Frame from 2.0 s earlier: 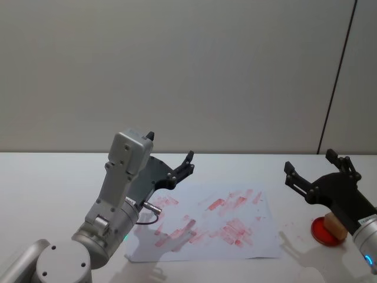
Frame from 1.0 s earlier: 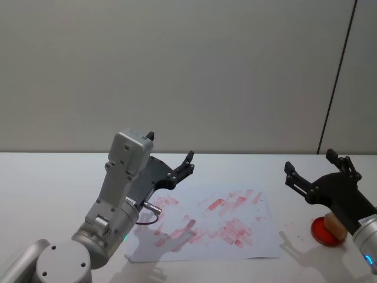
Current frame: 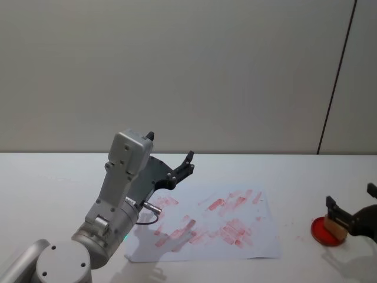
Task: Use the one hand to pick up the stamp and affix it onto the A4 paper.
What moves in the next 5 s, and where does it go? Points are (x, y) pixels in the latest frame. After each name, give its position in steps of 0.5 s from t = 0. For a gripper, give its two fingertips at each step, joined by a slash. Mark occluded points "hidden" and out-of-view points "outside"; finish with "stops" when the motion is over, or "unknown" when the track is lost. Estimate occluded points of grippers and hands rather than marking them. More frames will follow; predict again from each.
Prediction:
wooden stamp: (336, 226) (336, 226) (336, 226) (336, 226) (337, 229) (333, 229) (332, 231) (332, 234) (327, 232) stops
round red ink pad: (328, 231) (328, 231) (328, 231) (328, 231) (329, 233) (326, 233) (326, 234) (327, 238) (322, 237) stops
robot's right gripper: (330, 201)/(369, 188) (338, 222)/(376, 209) (342, 235)/outside (330, 235)/(365, 220) (325, 236)/(359, 221) (320, 237)/(353, 221) (319, 239)/(352, 223) (317, 241)/(351, 225) (312, 236)/(346, 221) (308, 231)/(342, 217) (308, 235)/(341, 221)

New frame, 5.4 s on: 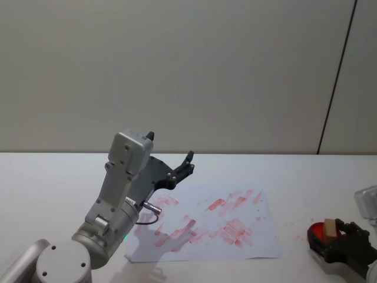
wooden stamp: (330, 231) (330, 231) (329, 231) (312, 207) (279, 197) (252, 211) (238, 226) (237, 229) (244, 220) (262, 199) (280, 177)
round red ink pad: (325, 236) (329, 240) (333, 243) (334, 245) stops
robot's right gripper: (311, 234)/(337, 223) (319, 232)/(330, 228) (320, 229)/(327, 226) (303, 201)/(311, 198) (264, 187)/(271, 183) (237, 211)/(243, 206) (227, 227)/(233, 222) (228, 231)/(234, 226) (227, 221)/(234, 217) (227, 179)/(235, 175) (271, 174)/(279, 171)

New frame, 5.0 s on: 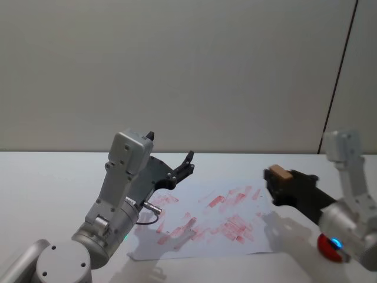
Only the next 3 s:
wooden stamp: (280, 177) (308, 187) (325, 199) (335, 213) (341, 223) (347, 243) (355, 266)
robot's right gripper: (271, 174)/(279, 171) (299, 183)/(306, 180) (322, 199)/(330, 196) (329, 212)/(338, 209) (328, 220)/(337, 217) (328, 225)/(338, 220) (319, 229)/(345, 218)

